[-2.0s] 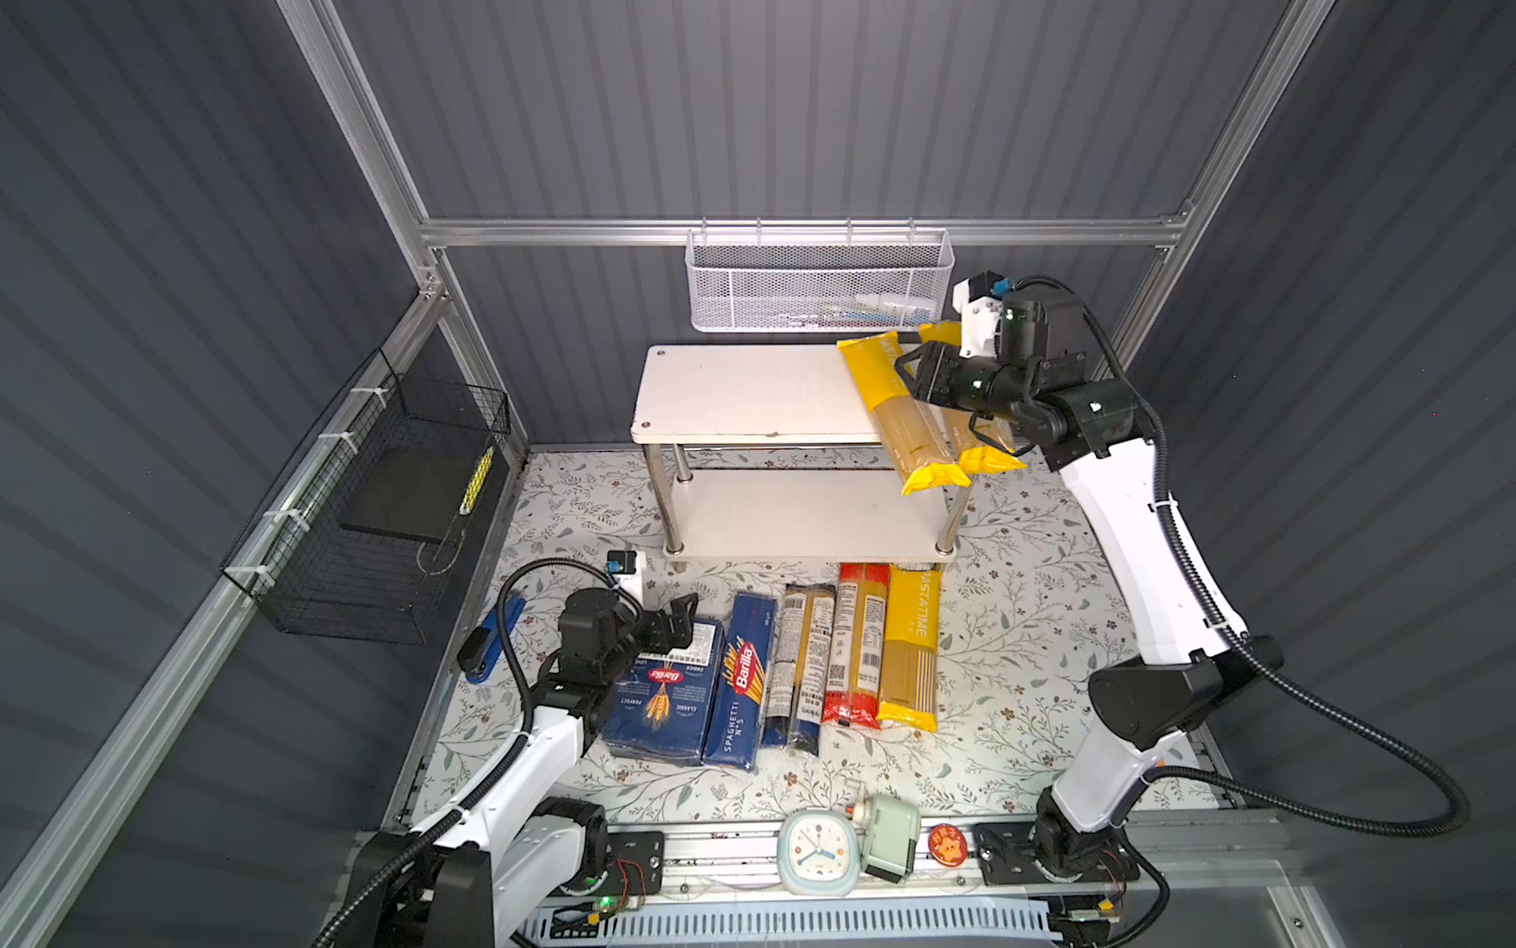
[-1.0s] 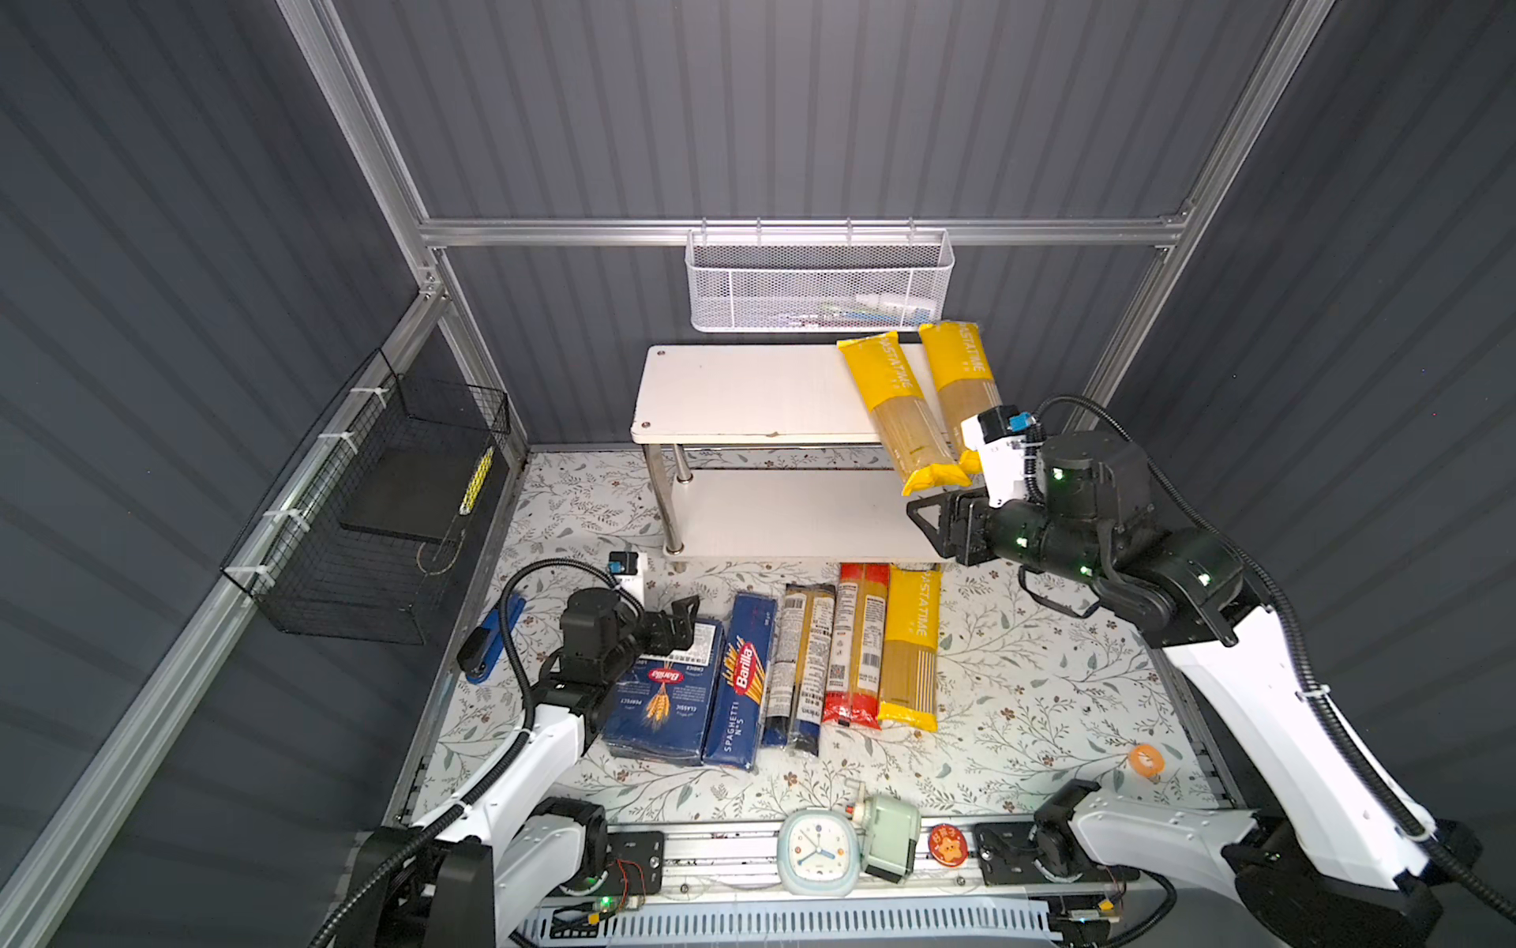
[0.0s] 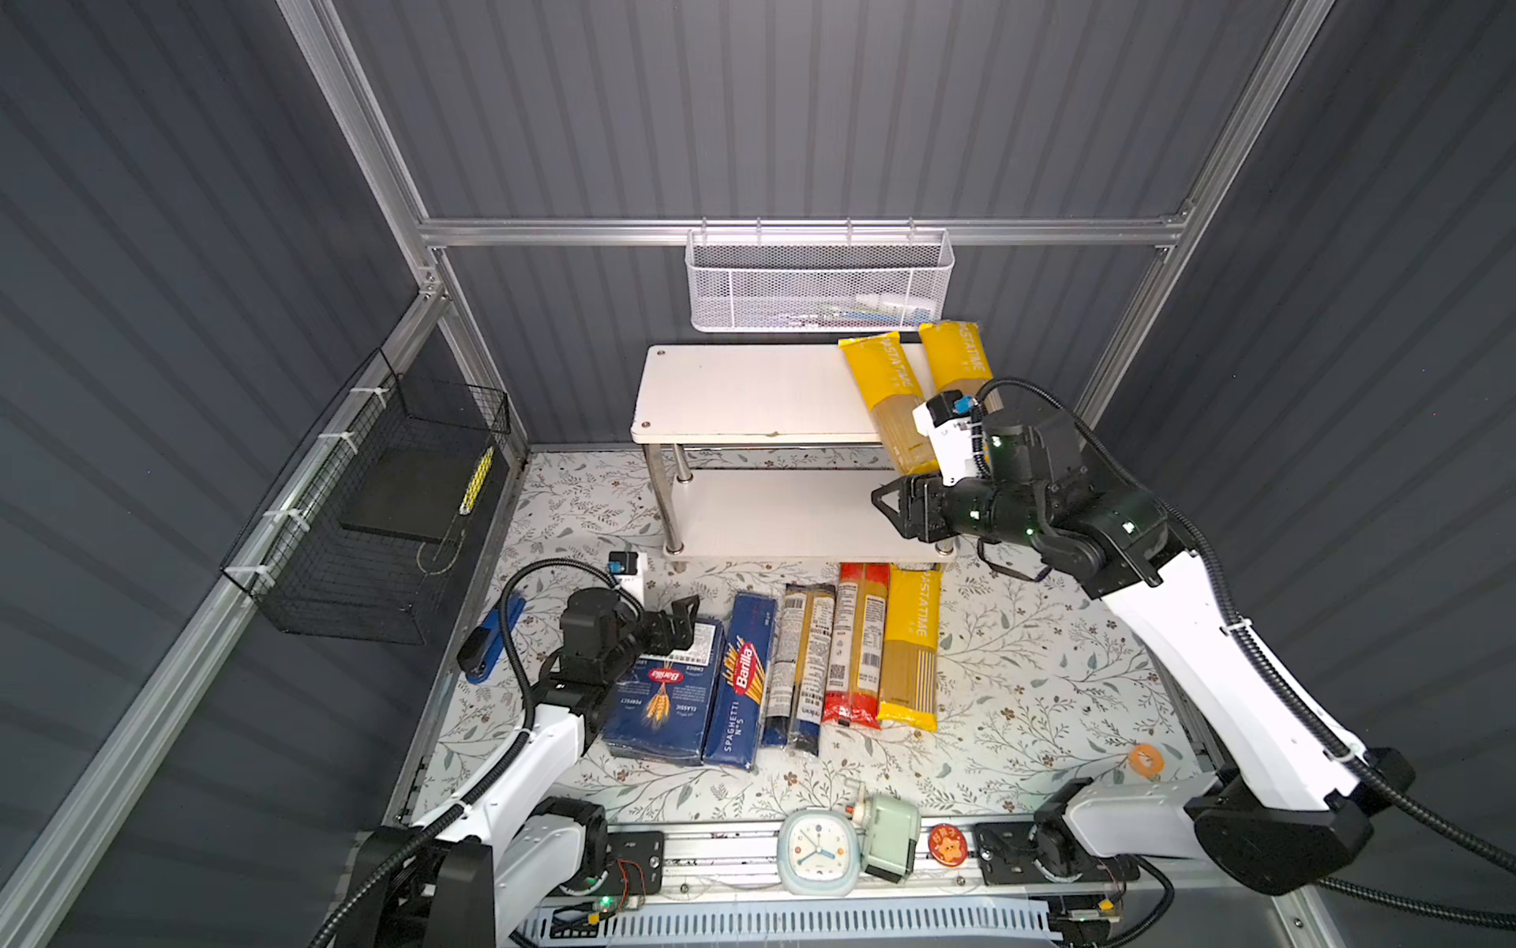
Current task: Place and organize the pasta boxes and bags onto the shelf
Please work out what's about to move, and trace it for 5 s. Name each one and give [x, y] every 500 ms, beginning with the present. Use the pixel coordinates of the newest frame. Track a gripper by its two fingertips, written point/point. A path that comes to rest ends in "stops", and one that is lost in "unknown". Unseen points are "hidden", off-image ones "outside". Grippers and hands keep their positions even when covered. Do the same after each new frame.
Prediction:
robot's right gripper: [872, 498]/[905, 490] [857, 490]/[890, 482] [851, 474]/[886, 466] [839, 467]/[875, 459] [847, 517]/[881, 505] [873, 605]/[915, 601] [881, 638]/[932, 644] [879, 647]/[934, 653] [883, 652]/[942, 660] [887, 660]/[947, 666] [897, 663]/[957, 672]

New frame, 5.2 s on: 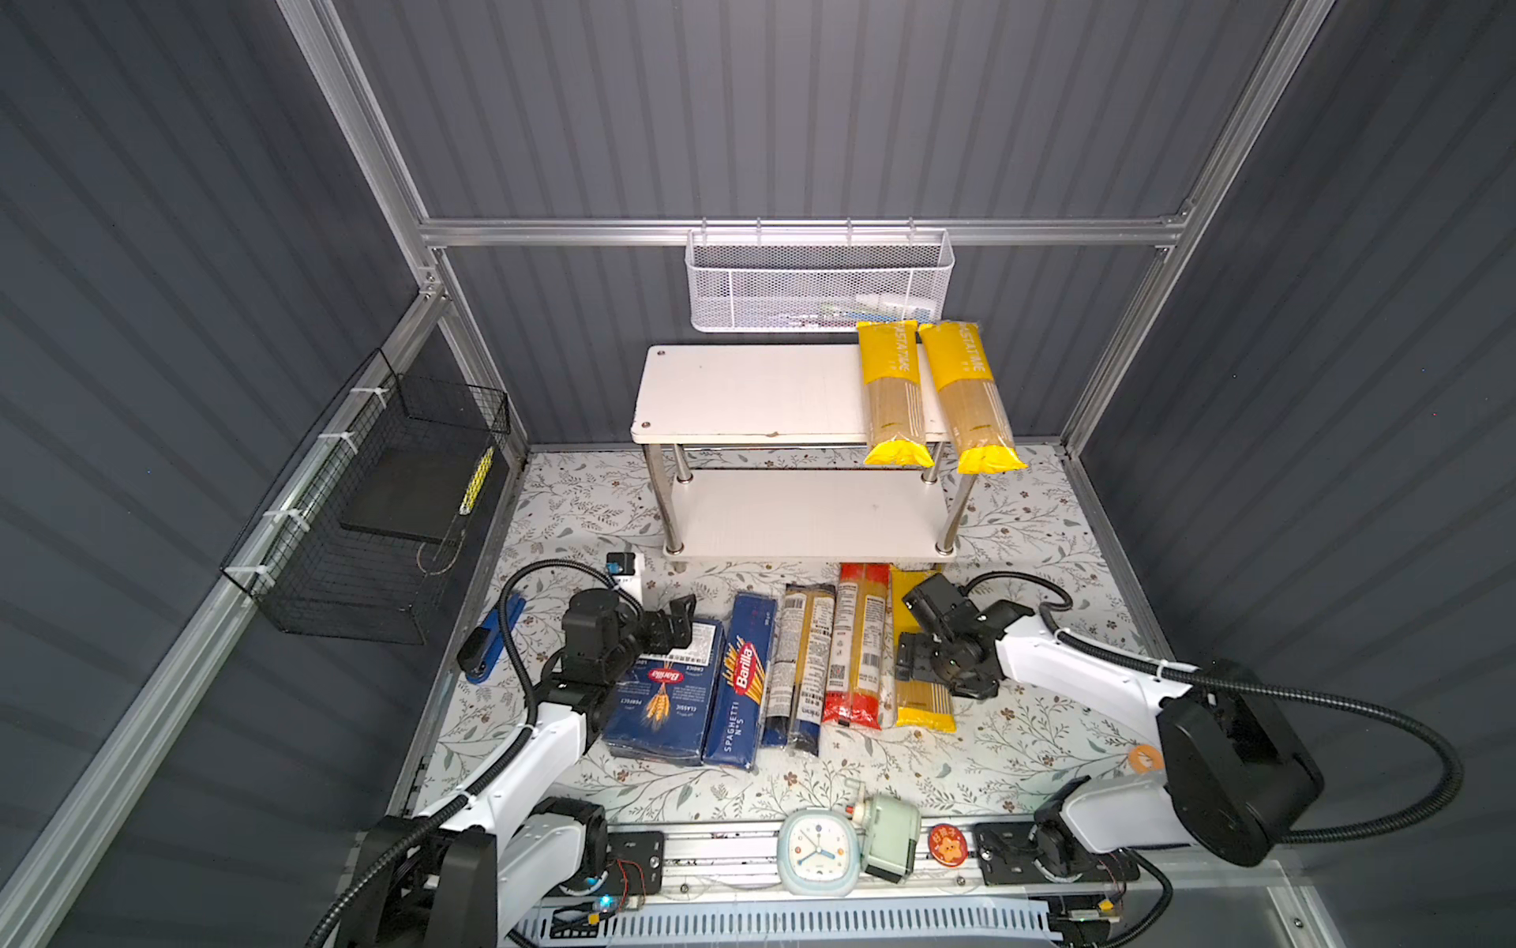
robot's right gripper: [906, 667]/[967, 678] [900, 661]/[960, 670] [896, 661]/[956, 667] [892, 662]/[950, 666] [891, 658]/[947, 662] [895, 656]/[942, 662] [898, 656]/[940, 662] [903, 655]/[937, 661] [914, 660]/[938, 664] [917, 667]/[938, 672] [902, 650]/[919, 654]

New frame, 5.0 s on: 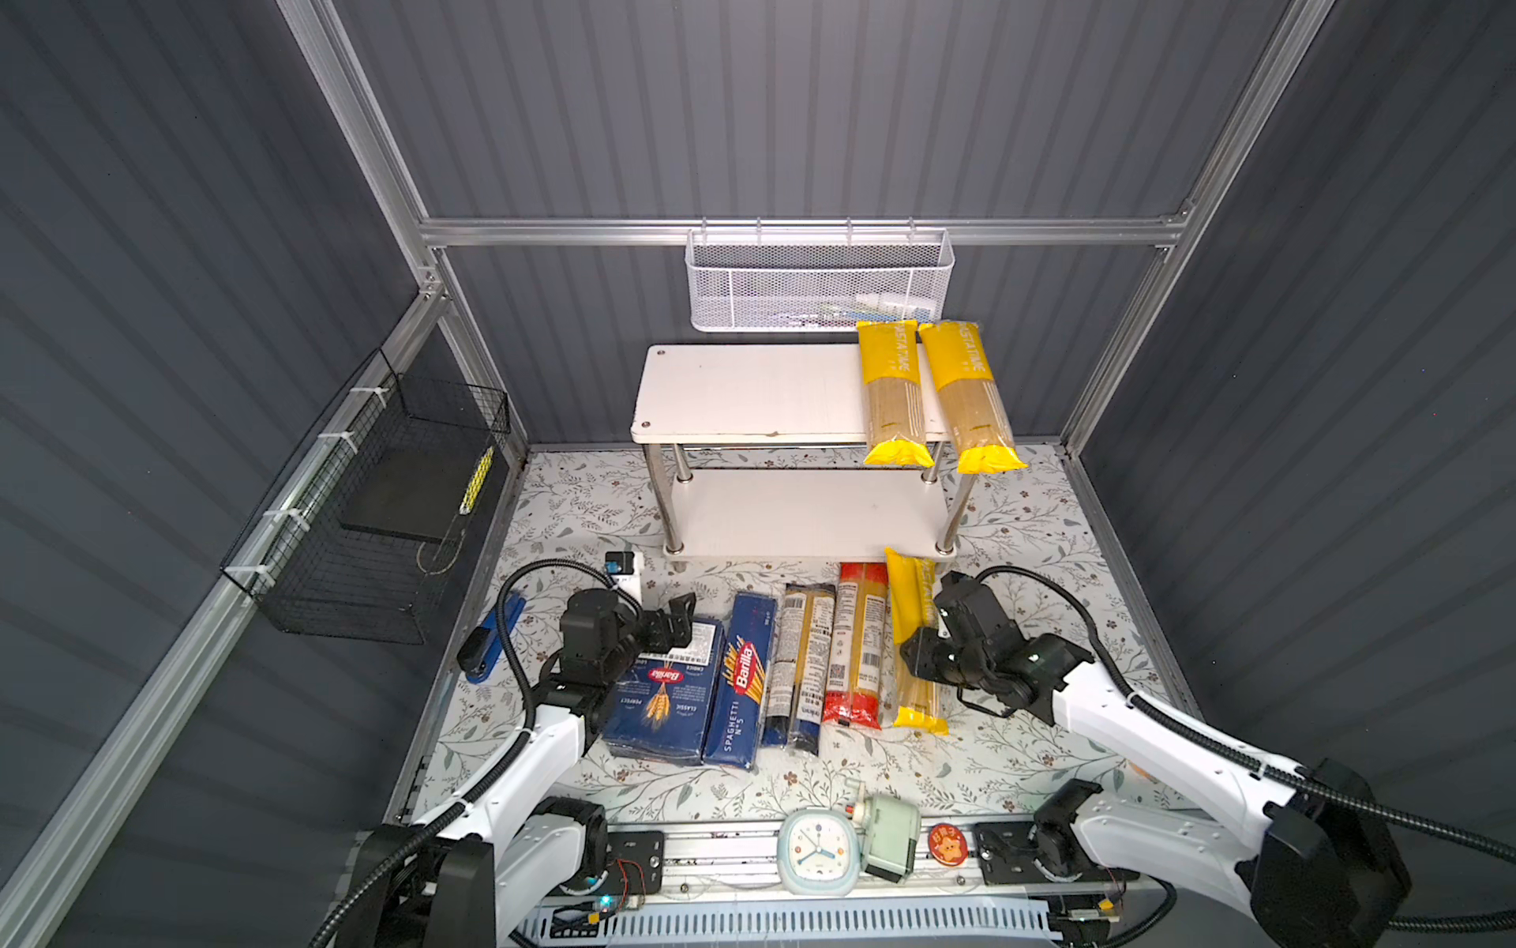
yellow spaghetti bag: [917, 642] [875, 612] [841, 596] [818, 572] [803, 531] [792, 476] [795, 435] [809, 409] [819, 395] [825, 386] [819, 398]
robot's right gripper: [902, 650]/[920, 654] [865, 625]/[881, 626] [832, 612]/[849, 609] [811, 579]/[827, 574] [797, 544]/[815, 540] [776, 488]/[795, 484] [781, 454]/[799, 452] [800, 429]/[818, 428] [808, 405]/[826, 406] [811, 400]/[832, 403] [809, 396]/[837, 401]

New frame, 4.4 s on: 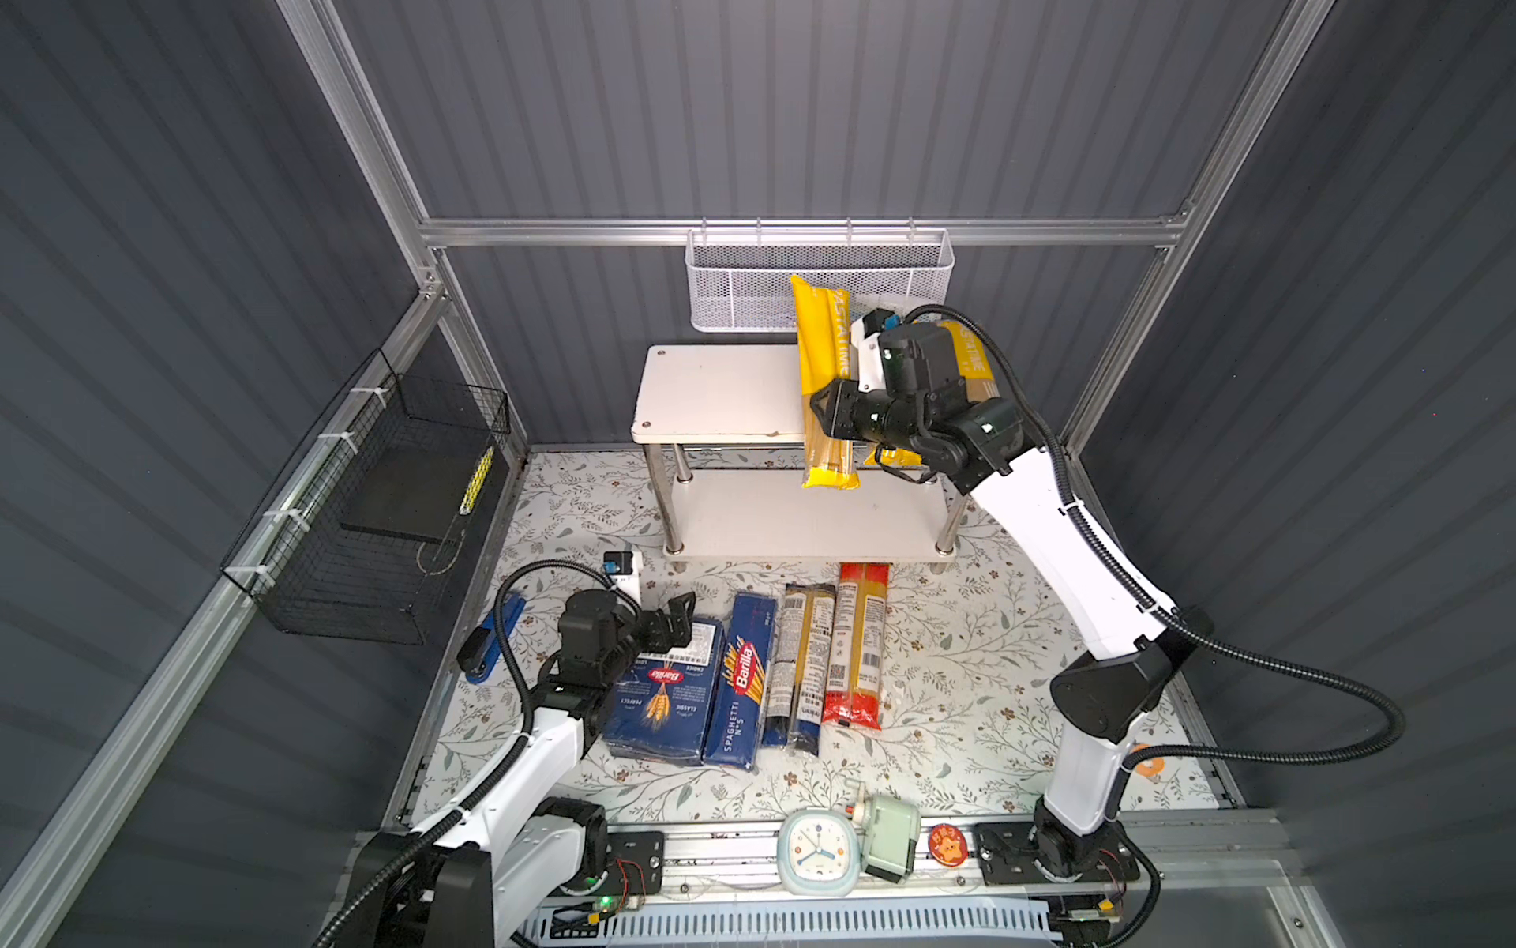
yellow spaghetti bag: [827, 384] [820, 396] [814, 408] [810, 415] [810, 415] [809, 413] [807, 405] stops
robot's right gripper: [811, 401]/[830, 404] [810, 397]/[838, 402] [809, 369]/[843, 374] [799, 492]/[830, 474] [790, 538]/[819, 515] [769, 524]/[798, 498] [749, 502]/[778, 478] [755, 486]/[783, 465] [767, 574]/[800, 547] [852, 630]/[895, 620] [874, 665]/[923, 668]

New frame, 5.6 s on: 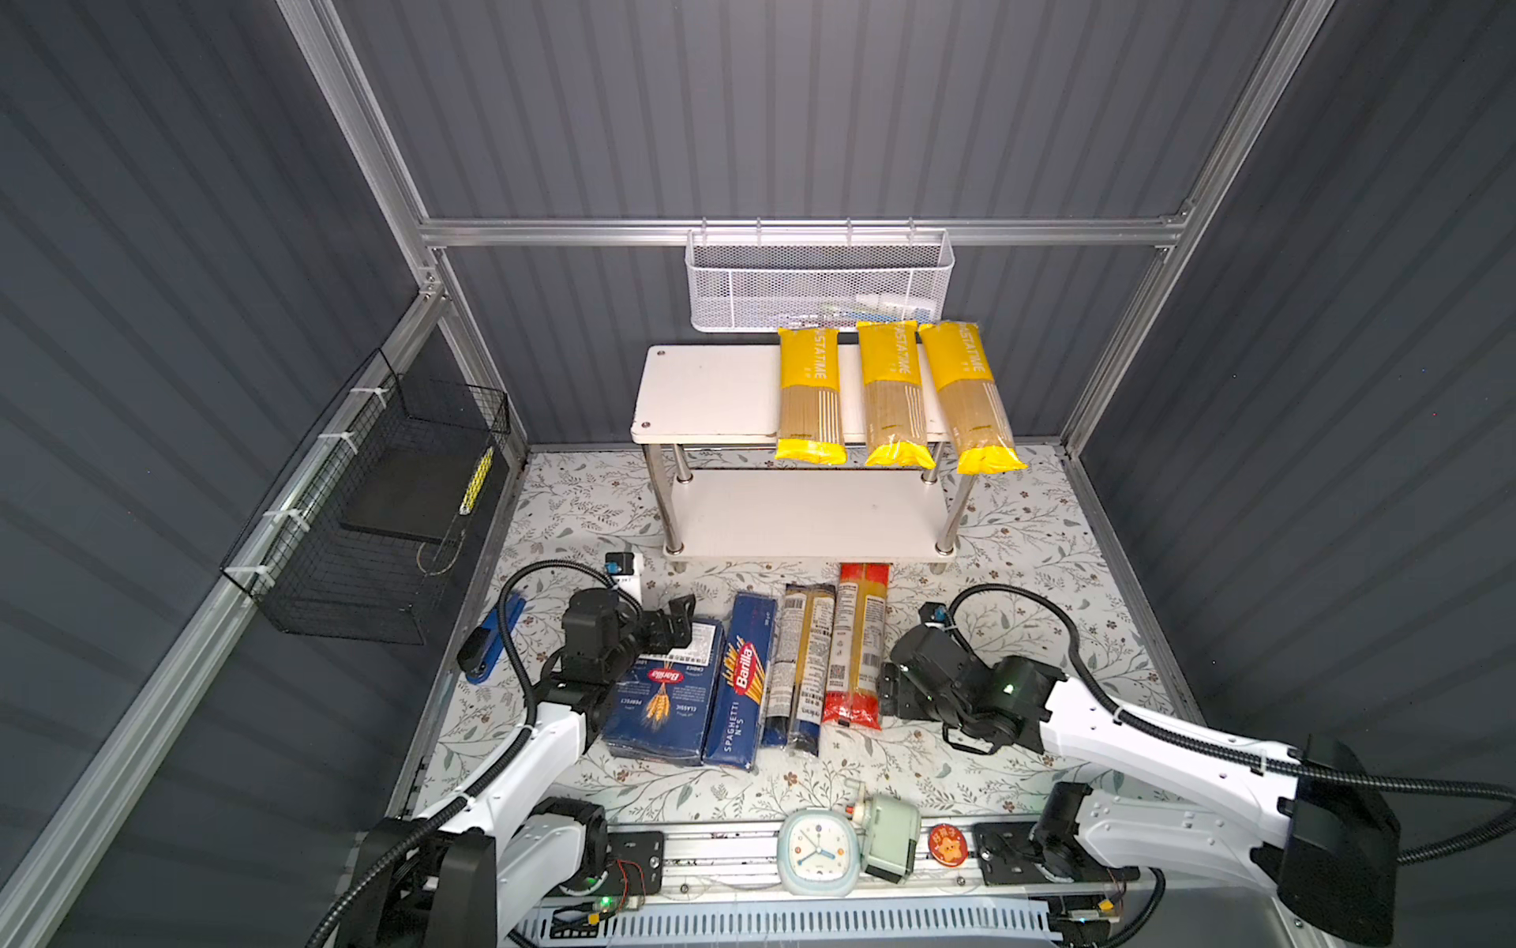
robot's right gripper: [879, 684]/[932, 688] [860, 673]/[917, 679] [842, 673]/[901, 677] [832, 670]/[891, 672] [858, 688]/[918, 694] [870, 685]/[931, 688] [848, 678]/[908, 671] [847, 678]/[906, 670] [846, 674]/[904, 669] stops

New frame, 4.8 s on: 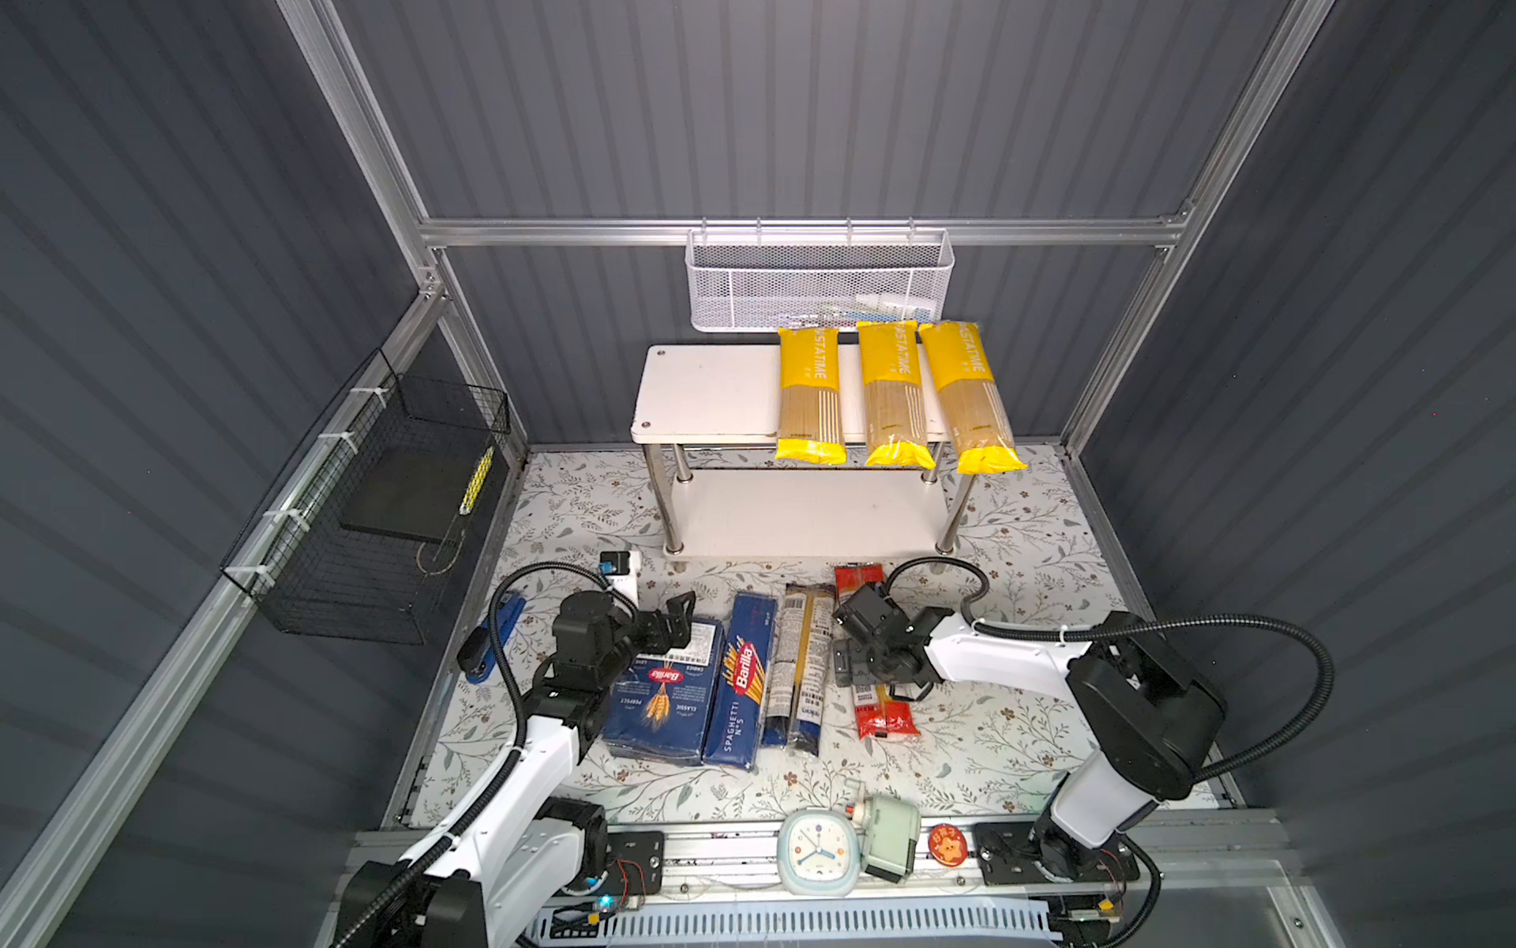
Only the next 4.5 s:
red spaghetti bag: [874, 649] [876, 652] [877, 654] [879, 656] [882, 660] [882, 659] [871, 651] [846, 636] [809, 620] [779, 599]
robot's right gripper: [844, 667]/[901, 663] [848, 662]/[901, 661] [854, 661]/[899, 662] [863, 668]/[900, 670] [874, 673]/[900, 674] [873, 668]/[892, 668] [867, 665]/[882, 664] [843, 647]/[857, 644] [806, 631]/[820, 625] [778, 613]/[793, 606]

